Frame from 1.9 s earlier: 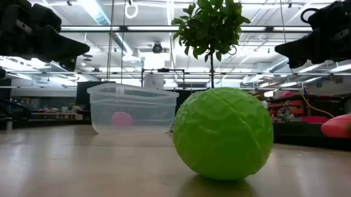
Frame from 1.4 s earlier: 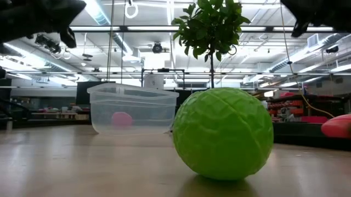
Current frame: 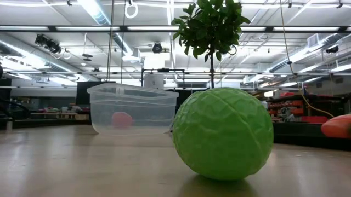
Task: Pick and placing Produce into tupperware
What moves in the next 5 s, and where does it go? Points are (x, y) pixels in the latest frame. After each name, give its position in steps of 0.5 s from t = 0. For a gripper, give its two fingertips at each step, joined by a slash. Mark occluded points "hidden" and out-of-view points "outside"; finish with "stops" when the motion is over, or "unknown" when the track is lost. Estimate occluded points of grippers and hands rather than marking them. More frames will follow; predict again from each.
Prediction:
robot's left gripper: outside outside outside (113, 23)/(113, 18) (117, 53)/(100, 47) (128, 70)/(120, 60) (134, 71)/(127, 64) (120, 95)/(115, 90) (127, 95)/(117, 93) (126, 96)/(117, 93) (127, 102)/(114, 99)

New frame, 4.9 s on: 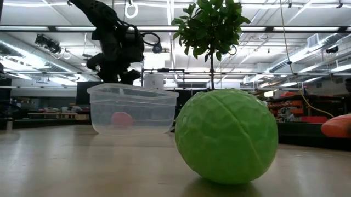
red toy tomato: (122, 120) (122, 120) (122, 120) (124, 120) (119, 121) (114, 121) (114, 121) (115, 120) (121, 120) (127, 120) (127, 120)
robot's left gripper: (129, 98)/(118, 95) (127, 113)/(114, 114) (123, 120)/(108, 121) (130, 119)/(119, 120) (126, 121)/(115, 122) (125, 121)/(116, 122) (125, 121)/(117, 122) (126, 120)/(119, 121) (137, 111)/(131, 112) (123, 107)/(116, 107) (135, 104)/(121, 107)

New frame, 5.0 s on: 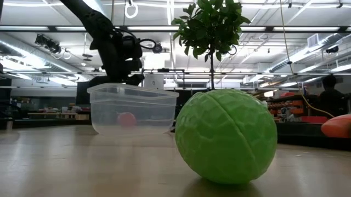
red toy tomato: (127, 120) (127, 120) (126, 120) (126, 119) (138, 113) (141, 89) (144, 64) (146, 51) (138, 72) (128, 91) (122, 104)
robot's left gripper: (135, 104)/(121, 107) (135, 111)/(118, 115) (133, 124)/(114, 127) (129, 125)/(116, 128) (143, 108)/(133, 110) (146, 91)/(138, 91) (153, 63)/(145, 58) (154, 56)/(145, 47) (142, 79)/(133, 72) (138, 89)/(129, 81) (143, 87)/(134, 78)

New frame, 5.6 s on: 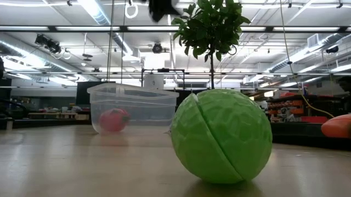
robot's left gripper: (181, 13)/outside outside outside outside outside outside outside outside outside outside outside

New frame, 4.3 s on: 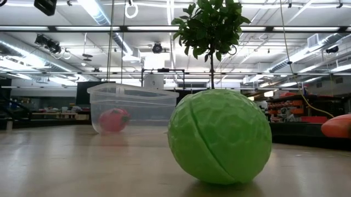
robot's left gripper: outside outside outside outside (32, 1)/outside outside outside outside outside outside outside

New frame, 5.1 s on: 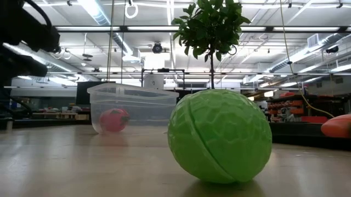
robot's left gripper: outside outside outside outside outside outside outside (16, 83)/outside outside outside outside

